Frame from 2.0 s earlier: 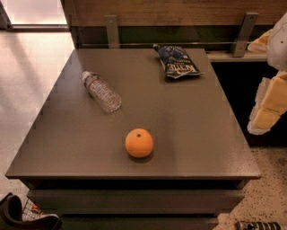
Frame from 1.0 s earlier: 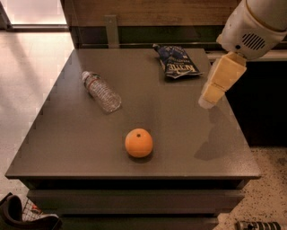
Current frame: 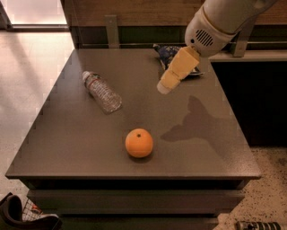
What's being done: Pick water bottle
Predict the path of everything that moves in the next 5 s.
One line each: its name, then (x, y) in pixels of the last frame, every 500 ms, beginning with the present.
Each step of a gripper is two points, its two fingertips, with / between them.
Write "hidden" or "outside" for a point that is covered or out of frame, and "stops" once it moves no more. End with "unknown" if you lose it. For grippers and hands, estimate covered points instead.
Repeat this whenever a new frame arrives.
clear plastic water bottle: (103, 92) (103, 92) (103, 92) (103, 92) (103, 92) (103, 92) (103, 92) (108, 86) (107, 84) stops
robot gripper: (162, 90)/(198, 44) (141, 83)/(179, 46) (121, 75)/(159, 47) (101, 72)/(142, 50) (86, 77)/(130, 56) (82, 89)/(127, 66) (82, 97)/(128, 74) (97, 96)/(122, 81) (99, 93)/(117, 79) stops

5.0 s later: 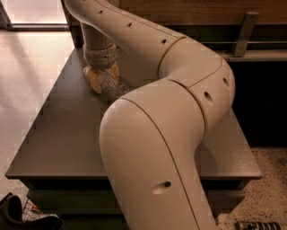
clear plastic water bottle: (107, 84) (106, 78) (104, 61) (106, 52) (109, 52) (105, 52) (98, 57) (94, 67) (94, 67) (93, 62) (91, 57)
robot gripper: (99, 93)/(117, 78) (99, 87)/(117, 72) (97, 71)/(115, 55) (98, 64)/(116, 48) (100, 62)/(113, 47) (96, 63)/(106, 47) (89, 66)/(97, 52) (83, 73)/(91, 60) (83, 74)/(91, 61) (82, 69)/(90, 56) (81, 63)/(89, 52)

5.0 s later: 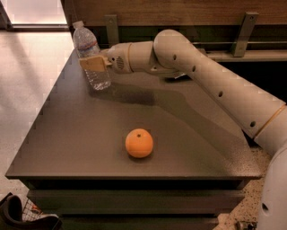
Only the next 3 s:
clear plastic water bottle: (91, 57) (90, 55) (88, 59) (88, 65) (90, 73) stops
robot gripper: (81, 63)/(89, 52) (80, 61)/(87, 50) (78, 66)/(85, 55) (77, 74)/(85, 61) (80, 83)/(87, 68) stops

